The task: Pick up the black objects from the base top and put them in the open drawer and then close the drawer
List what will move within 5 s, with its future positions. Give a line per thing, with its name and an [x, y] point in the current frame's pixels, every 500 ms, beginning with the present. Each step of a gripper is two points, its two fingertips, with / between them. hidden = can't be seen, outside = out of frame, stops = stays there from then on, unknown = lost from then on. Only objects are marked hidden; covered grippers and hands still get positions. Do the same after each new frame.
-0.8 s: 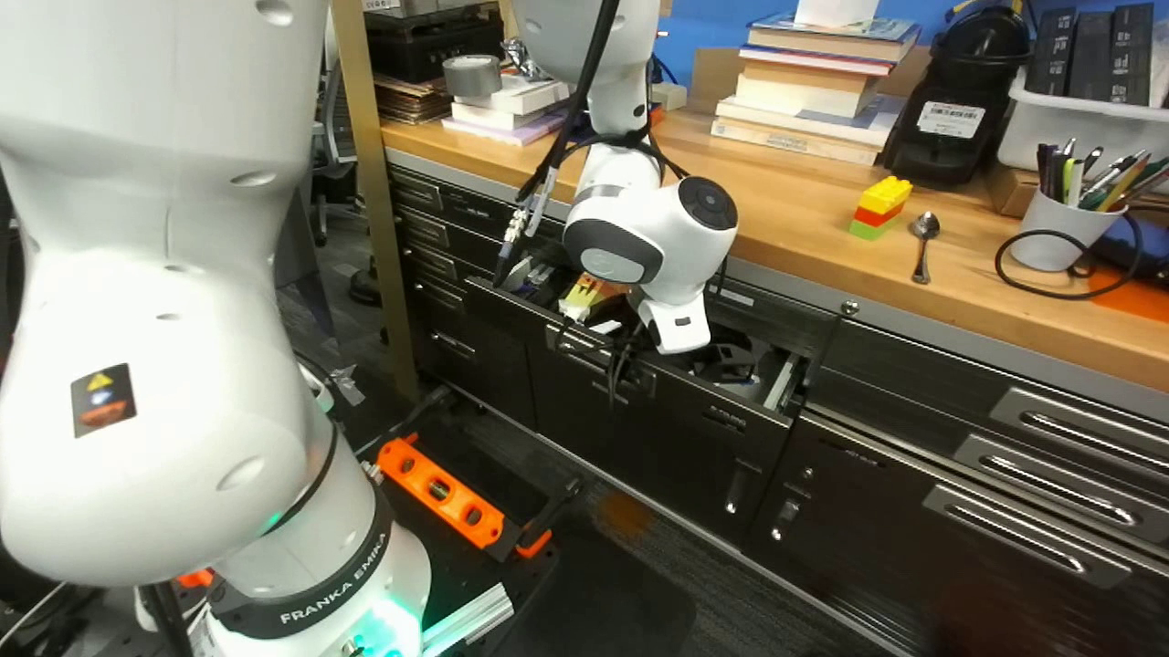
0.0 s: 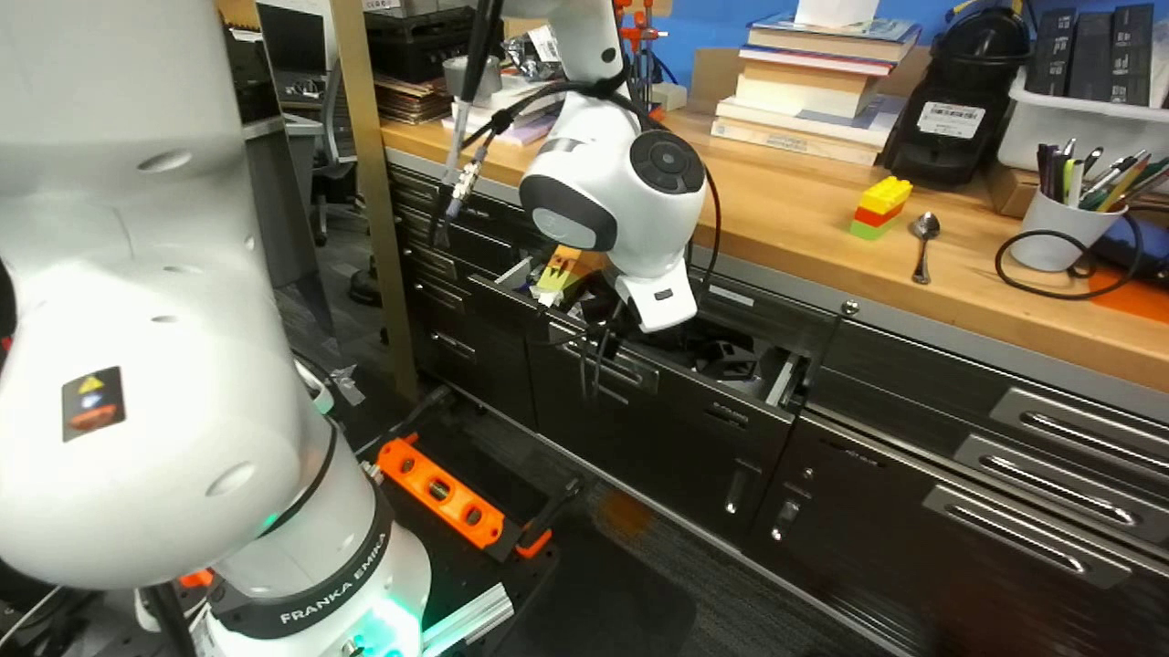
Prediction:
black metal drawer with silver handle: [634, 358] [634, 358] [634, 358] [635, 356] [642, 348] [649, 340] stops
gripper: [609, 352]/[629, 305] [580, 407]/[609, 363] [565, 433]/[592, 394] [577, 399]/[597, 363] [577, 386]/[593, 349] [589, 364]/[602, 324] [597, 358]/[607, 317] [601, 370]/[602, 327] [619, 333]/[595, 293] [616, 258]/[564, 236] [596, 175]/[522, 168]

